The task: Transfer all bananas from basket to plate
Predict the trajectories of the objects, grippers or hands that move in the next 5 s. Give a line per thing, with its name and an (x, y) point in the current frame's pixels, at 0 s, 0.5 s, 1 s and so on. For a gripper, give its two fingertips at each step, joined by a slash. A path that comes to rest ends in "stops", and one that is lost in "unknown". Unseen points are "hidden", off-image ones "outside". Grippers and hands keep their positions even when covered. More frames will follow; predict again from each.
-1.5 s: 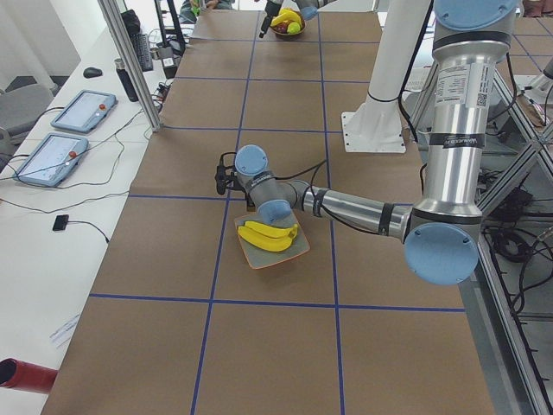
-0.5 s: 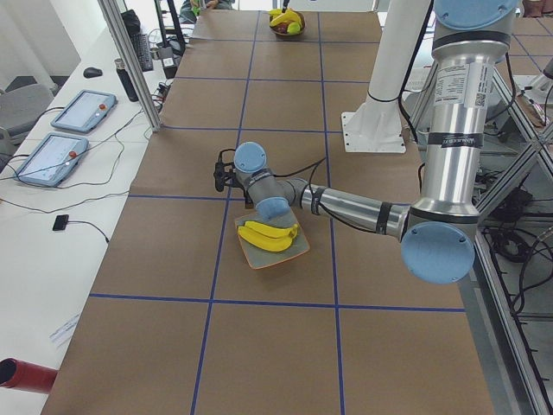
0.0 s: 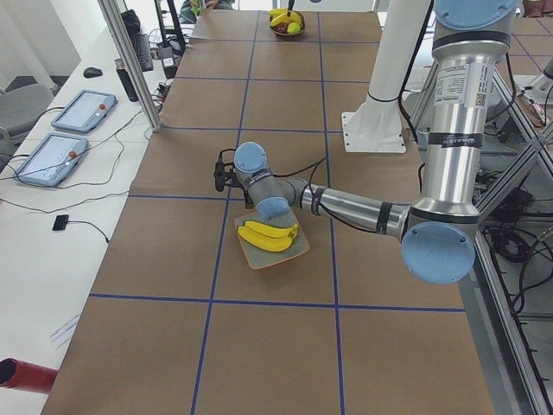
yellow banana: (287, 17) (285, 16) (282, 14) (280, 12) (266, 12) (249, 39) (257, 75) (263, 88) stops
robot's left gripper: (248, 202)/(248, 178) (249, 203)/(249, 179) (249, 204)/(249, 179) (249, 203)/(249, 179) (243, 186)/(241, 162) (233, 155)/(229, 131) (234, 131)/(231, 108) (248, 112)/(245, 90) (255, 104)/(253, 83) (258, 100)/(255, 80) (259, 99)/(256, 82)
robot's right gripper: (290, 17)/(290, 13) (290, 18)/(291, 14) (288, 18)/(289, 16) (284, 11)/(285, 11) (269, 9)/(271, 9) (248, 32)/(251, 32) (258, 78)/(260, 78) (267, 91)/(269, 91) stops

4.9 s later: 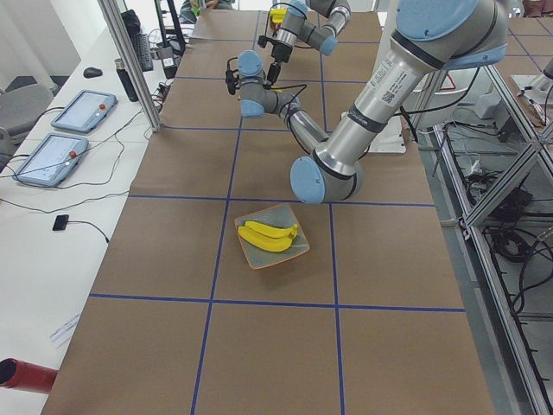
yellow banana: (267, 89) (263, 97) (259, 104) (252, 134) (247, 175) (249, 208) (250, 241) (253, 244) (255, 245) (257, 247) (260, 247)
robot's left gripper: (259, 99)/(256, 82) (260, 95)/(258, 86) (259, 97)/(257, 88) (250, 131)/(248, 121) (246, 183)/(245, 173) (241, 223)/(241, 213) (244, 242)/(244, 232) (246, 250)/(246, 241) (247, 250)/(246, 240) (251, 253)/(250, 237) (251, 251)/(250, 228)
robot's right gripper: (267, 91)/(268, 91) (266, 89)/(268, 90) (270, 72)/(272, 75) (262, 64)/(265, 65) (256, 62)/(260, 60) (253, 58)/(256, 55) stops

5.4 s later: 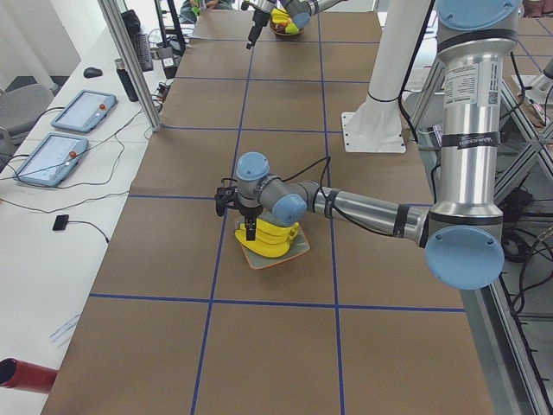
robot's left gripper: (249, 236)/(249, 213) (240, 204)/(239, 181) (238, 190)/(236, 167) (238, 189)/(235, 166) (239, 188)/(236, 165) (240, 187)/(237, 164) (240, 187)/(237, 164) (240, 185)/(238, 161) (241, 183)/(238, 160) (243, 179)/(240, 156) (245, 176)/(241, 153)
robot's right gripper: (249, 48)/(253, 45) (252, 27)/(256, 23) (272, 14)/(275, 8) (290, 10)/(291, 2) (292, 11)/(295, 2) (290, 12)/(294, 3) (285, 13)/(289, 5) (285, 18)/(288, 11) (285, 18)/(287, 13) (285, 15)/(286, 11) (284, 6)/(285, 2)

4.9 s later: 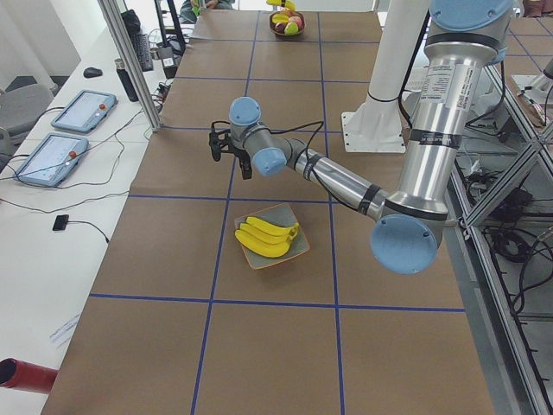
yellow banana: (280, 3) (263, 10) (245, 18) (234, 30) (239, 56) (244, 73) (249, 73) (254, 74) (258, 74) stops
robot's left gripper: (245, 176)/(241, 153) (242, 172)/(239, 149) (232, 161)/(228, 139) (221, 141)/(217, 119) (220, 133)/(217, 110) (226, 112)/(224, 89) (238, 95)/(238, 72) (248, 87)/(248, 64) (251, 82)/(251, 60) stops
robot's right gripper: (284, 7)/(285, 3) outside (248, 11)/(250, 9) (232, 32)/(235, 31) (235, 60)/(238, 61) (244, 72)/(247, 74) (249, 72)/(252, 76) (253, 72)/(256, 76) (257, 71)/(258, 76) stops

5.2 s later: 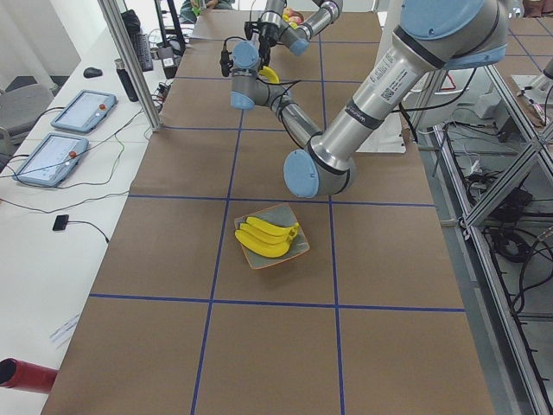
yellow banana: (262, 73) (262, 73) (261, 82) (258, 97) (258, 115) (260, 140) (263, 164) (267, 181) (271, 197) (273, 208) (273, 213)
robot's left gripper: (253, 80)/(253, 61) (254, 78)/(254, 63) (255, 74)/(255, 65) (253, 82)/(253, 73) (242, 119)/(241, 110) (247, 144)/(246, 136) (256, 165)/(256, 158) (259, 190)/(261, 185) (265, 204)/(266, 200) (268, 210)/(269, 206) (268, 214)/(269, 210)
robot's right gripper: (260, 70)/(261, 75) (261, 69)/(262, 74) (262, 67)/(263, 74) (267, 54)/(268, 65) (260, 50)/(262, 57) (257, 47)/(260, 53) stops

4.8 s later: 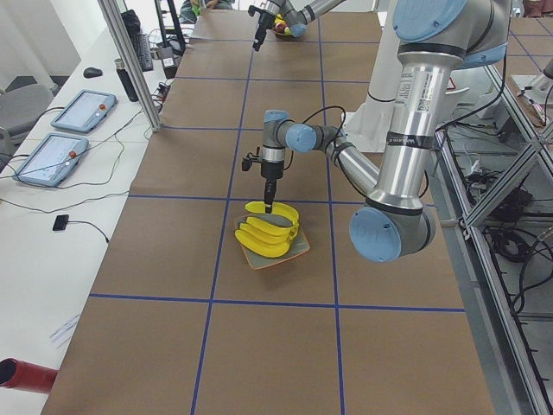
robot's left gripper: (268, 213)/(269, 209) (267, 216)/(269, 210) (265, 210)/(269, 200) (251, 188)/(257, 174) (225, 192)/(234, 173) (203, 226)/(213, 202) (206, 241)/(215, 215) (208, 244)/(216, 218) stops
robot's right gripper: (255, 49)/(257, 51) (255, 48)/(257, 51) (255, 46)/(257, 49) (251, 38)/(253, 38) (248, 26)/(250, 23) (255, 14)/(254, 8) (261, 5)/outside stops

